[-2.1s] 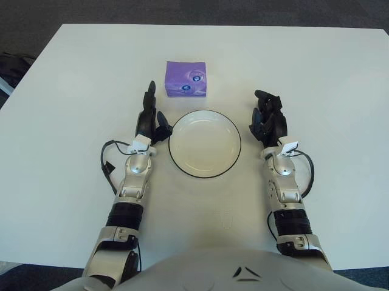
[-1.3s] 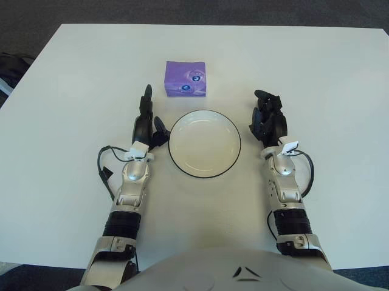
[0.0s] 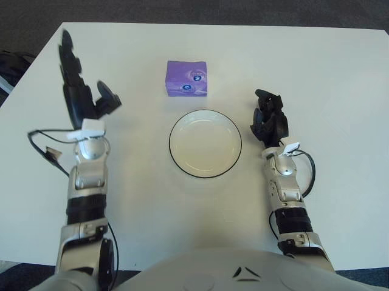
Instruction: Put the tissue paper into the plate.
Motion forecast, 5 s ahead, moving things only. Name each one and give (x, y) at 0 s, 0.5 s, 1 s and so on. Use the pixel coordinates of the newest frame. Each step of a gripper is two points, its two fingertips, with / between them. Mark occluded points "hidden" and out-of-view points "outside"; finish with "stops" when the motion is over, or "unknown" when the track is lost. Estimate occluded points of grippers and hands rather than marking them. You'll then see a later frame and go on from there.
left gripper: (100, 82)/(65, 30) (88, 61)/(38, 0) (88, 63)/(38, 3) (88, 64)/(40, 5) (90, 65)/(45, 6) (131, 48)/(108, 2) (153, 35)/(151, 0) (151, 39)/(157, 0) (157, 44)/(168, 0) (167, 51)/(181, 4) (174, 59)/(190, 11)
right gripper: (257, 109)/(257, 92) (256, 108)/(257, 90) (256, 107)/(256, 90) (255, 107)/(256, 89) (256, 106)/(257, 89) (254, 104)/(255, 87) (253, 103)/(253, 85) stops

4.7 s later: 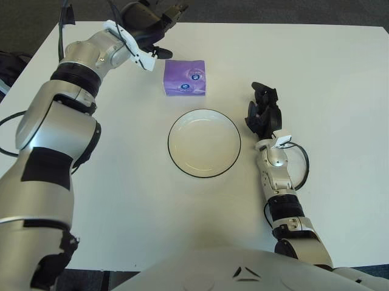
left gripper: (171, 55)/(187, 6) (176, 62)/(192, 14) (180, 69)/(197, 23) (178, 77)/(194, 36) (177, 84)/(193, 47) (176, 88)/(192, 54) (177, 90)/(194, 56) (184, 94)/(201, 58) (191, 95)/(209, 60) (195, 97)/(213, 62) (195, 97)/(212, 63)

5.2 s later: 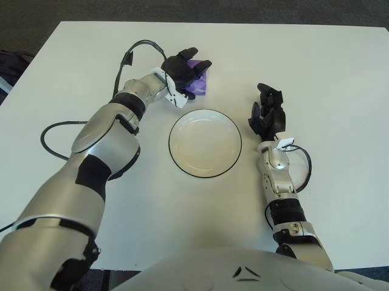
purple tissue pack: (185, 77) (181, 75) (176, 74) (173, 73) (170, 72) (165, 73) (159, 76) (157, 77) stops
left gripper: (194, 98)/(211, 63) (190, 96)/(204, 61) (186, 94)/(198, 58) (183, 93)/(194, 57) (180, 92)/(190, 55) (177, 94)/(181, 63) (176, 93)/(179, 63) (174, 93)/(179, 64) stops

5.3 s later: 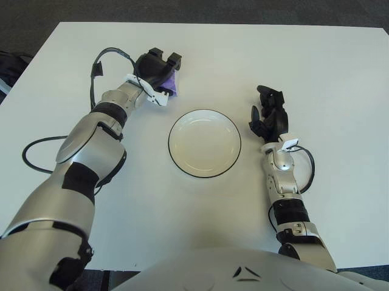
purple tissue pack: (156, 78) (165, 62) (174, 50) (184, 42) (208, 65) (216, 102) (219, 118) (217, 119) (215, 120) (209, 121) (204, 122)
left gripper: (172, 93)/(179, 67) (181, 78)/(187, 49) (189, 67)/(198, 35) (194, 64)/(205, 30) (207, 92)/(227, 60) (207, 127)/(233, 101) (207, 142)/(236, 118) (205, 143)/(235, 119) (203, 144)/(233, 121) (197, 147)/(235, 120) (191, 149)/(237, 118)

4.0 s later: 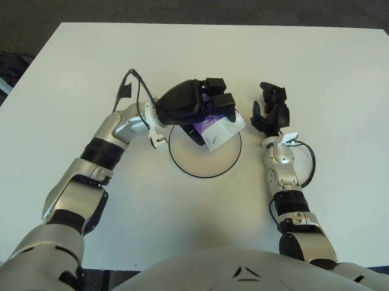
purple tissue pack: (215, 120) (209, 121) (204, 122) (198, 123) stops
left gripper: (203, 144)/(233, 121) (197, 147)/(235, 120) (191, 149)/(237, 118) (185, 151)/(239, 117) (182, 153)/(238, 117) (184, 147)/(236, 110) (171, 114)/(206, 75) (158, 80)/(176, 39) (151, 63)/(158, 24) (153, 72)/(157, 38) (155, 80)/(157, 52)

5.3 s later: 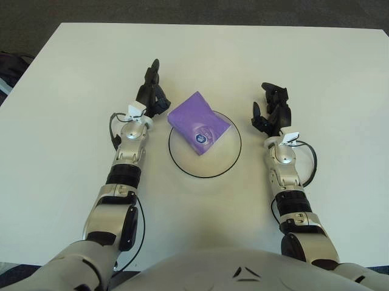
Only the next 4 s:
left gripper: (156, 85)/(157, 60) (156, 90)/(152, 65) (155, 95)/(148, 70) (154, 100)/(144, 74) (154, 101)/(144, 74) (155, 101)/(145, 74) stops
right gripper: (255, 102)/(263, 85) (254, 102)/(262, 85) (254, 102)/(262, 85) (254, 102)/(262, 85) (258, 101)/(263, 84) (267, 100)/(266, 82) (266, 101)/(268, 79) stops

